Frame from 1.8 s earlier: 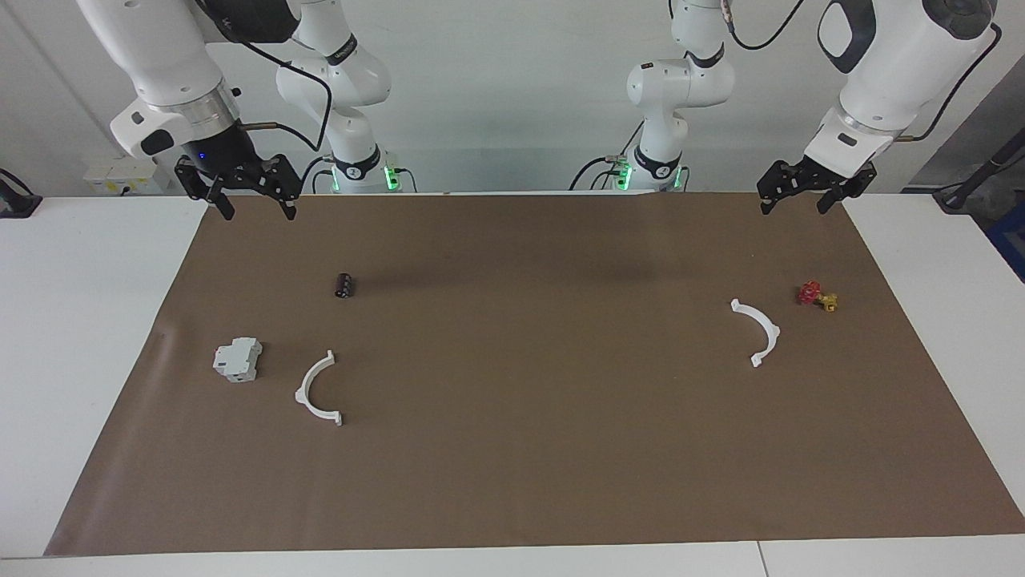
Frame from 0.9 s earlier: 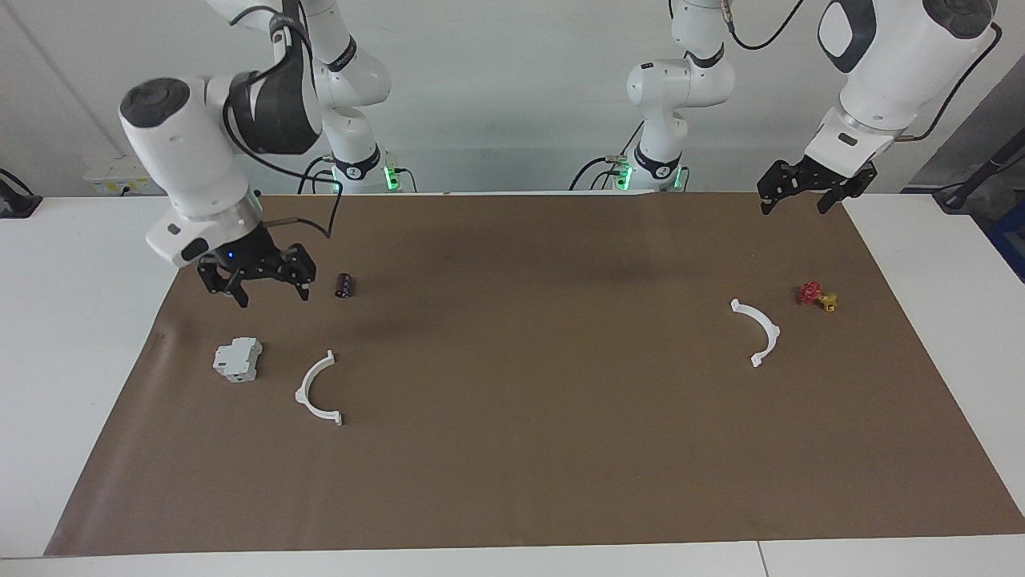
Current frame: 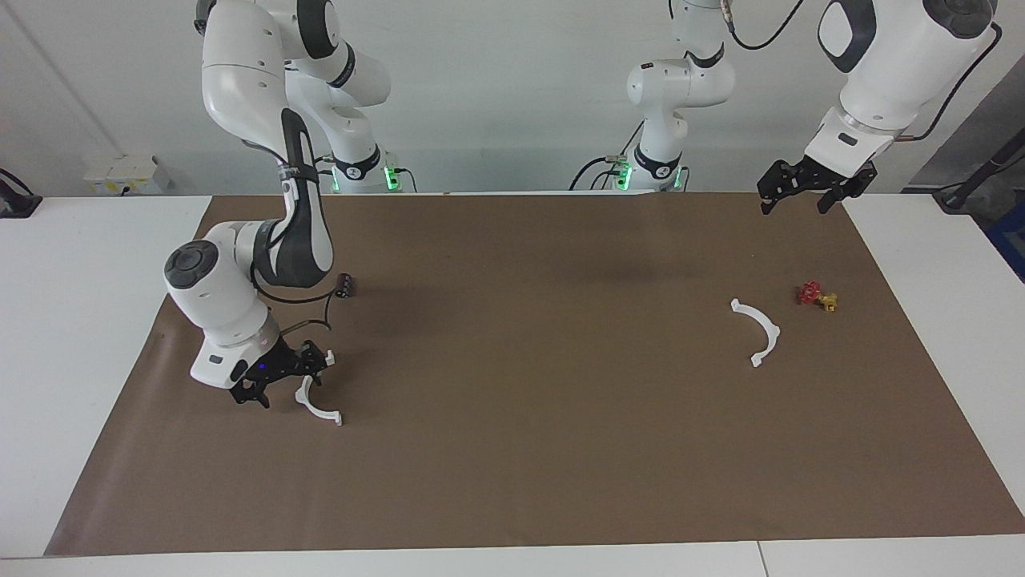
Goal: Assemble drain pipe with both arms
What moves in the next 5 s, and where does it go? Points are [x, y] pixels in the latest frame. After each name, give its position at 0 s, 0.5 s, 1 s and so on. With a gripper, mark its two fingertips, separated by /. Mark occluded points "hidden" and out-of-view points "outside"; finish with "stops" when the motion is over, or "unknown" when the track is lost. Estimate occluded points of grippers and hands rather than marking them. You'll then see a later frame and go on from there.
white half-ring pipe clamp: [317, 388] [317, 388] [313, 389] [345, 384] [415, 376] [491, 358] [529, 348] stops
robot's right gripper: [269, 406]/[316, 385] [274, 409]/[316, 391] [286, 406]/[304, 398] [299, 401]/[310, 397] [416, 377]/[426, 375] [501, 354]/[511, 353] [506, 353]/[516, 352] [507, 351]/[516, 350] [508, 350]/[518, 349] [510, 349]/[520, 348] [505, 345]/[541, 340]

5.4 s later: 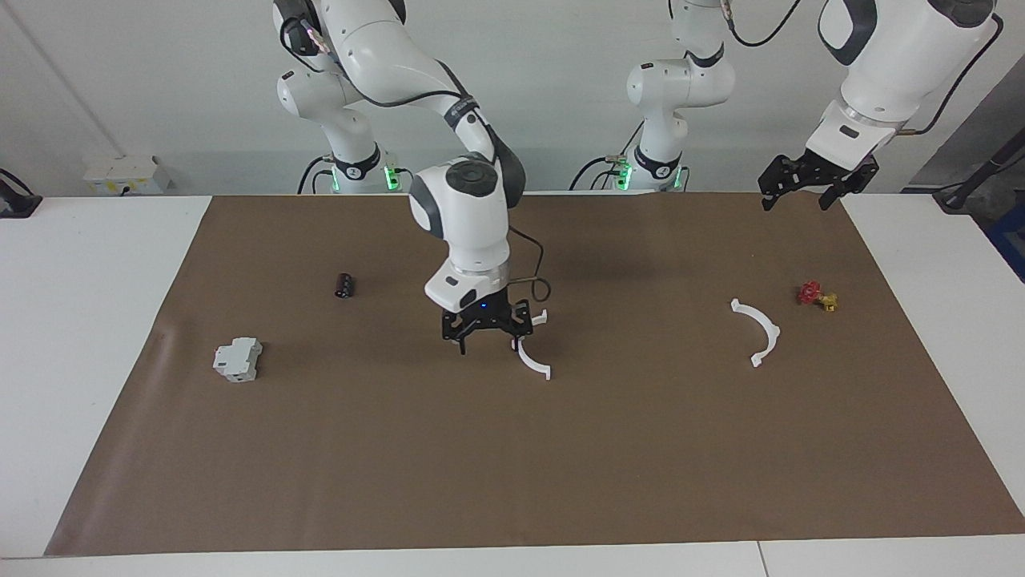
robot's left gripper: [772, 204]/[825, 202] [774, 204]/[827, 202] [780, 211]/[833, 208] [787, 245]/[834, 239] [769, 284]/[809, 274] [756, 310]/[792, 298] [747, 312]/[783, 305] [754, 313]/[778, 308] [756, 313]/[779, 306] [764, 313]/[767, 312] [763, 314]/[765, 313]
robot's right gripper: [468, 350]/[516, 347] [331, 331]/[386, 335] [253, 248]/[311, 252] [218, 229]/[277, 229] [214, 223]/[273, 224] stops

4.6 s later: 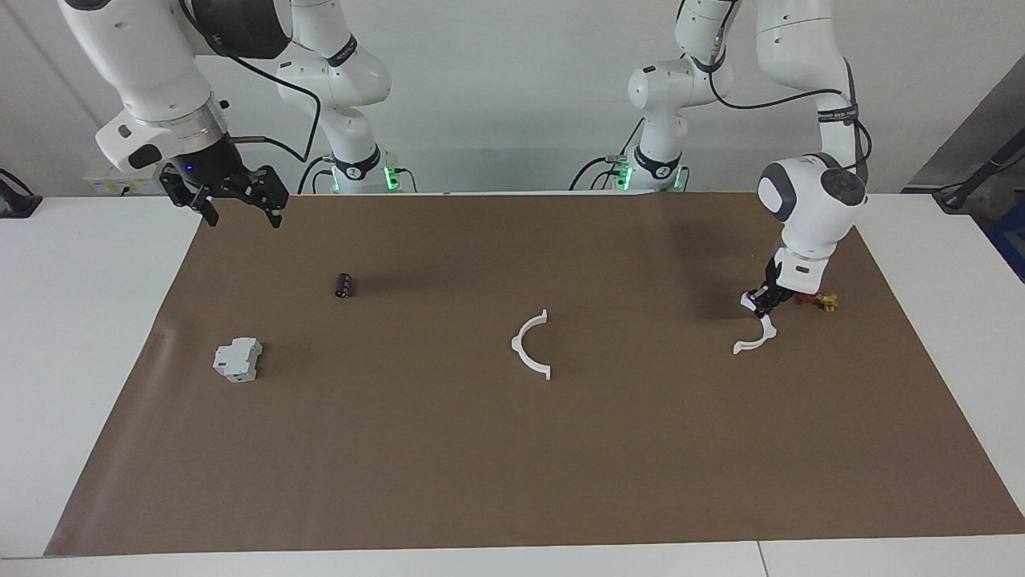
white half-ring pipe clamp: [758, 324] [756, 327] [730, 333] [675, 333] [627, 333] [605, 338] [588, 342] [586, 349] [591, 349] [587, 345] [583, 345]
robot's left gripper: [765, 313]/[767, 312] [761, 315]/[764, 314] [713, 320]/[715, 319] [653, 317]/[654, 316] [625, 317]/[627, 316] [599, 328]/[601, 327] [586, 327]/[588, 326] [587, 335]/[589, 333] [591, 334]/[593, 332] [585, 327]/[588, 325] [584, 329]/[586, 327]

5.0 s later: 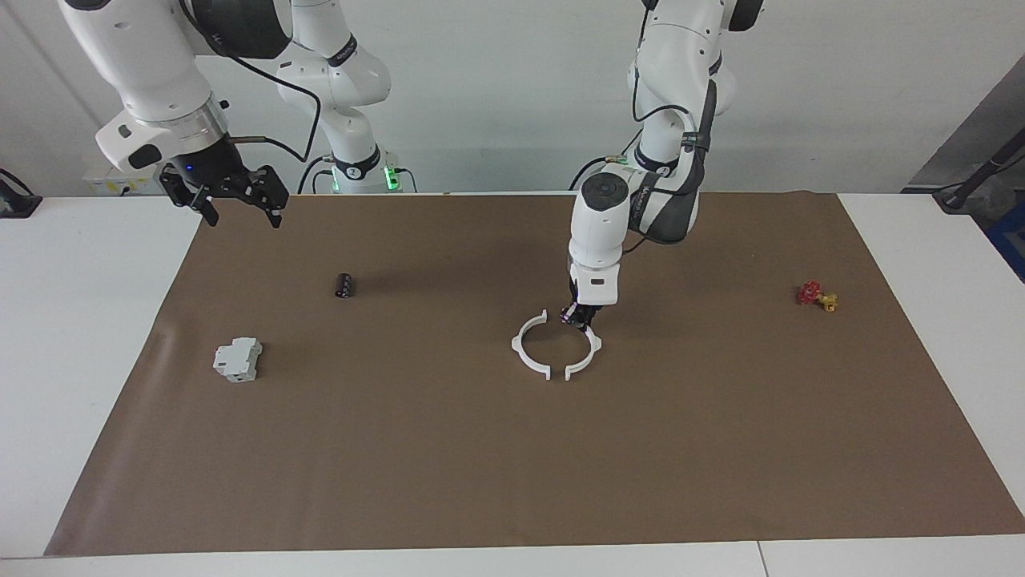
robot's left gripper: [584, 329]/[586, 327] [581, 336]/[583, 334] [573, 334]/[575, 332] [573, 335]/[575, 333] [570, 333]/[572, 331] [570, 333]/[572, 331] [570, 333]/[572, 331] [569, 332]/[571, 331] [568, 331]/[570, 330] [558, 336]/[580, 315] [556, 336]/[583, 312]

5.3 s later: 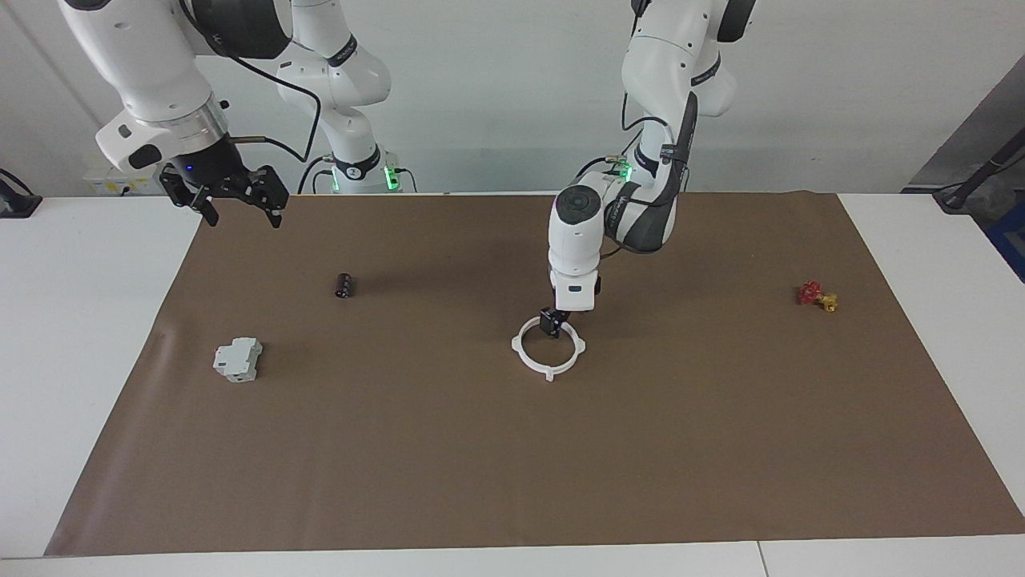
robot's left gripper: [559, 334]/[586, 309] [581, 319]/[610, 292] [630, 302]/[666, 279] [693, 280]/[734, 262] [761, 259]/[807, 249] [772, 247]/[820, 239] [765, 237]/[814, 227] [776, 227]/[826, 217] [777, 207]/[831, 206] [780, 208]/[832, 207] [781, 223]/[832, 221]

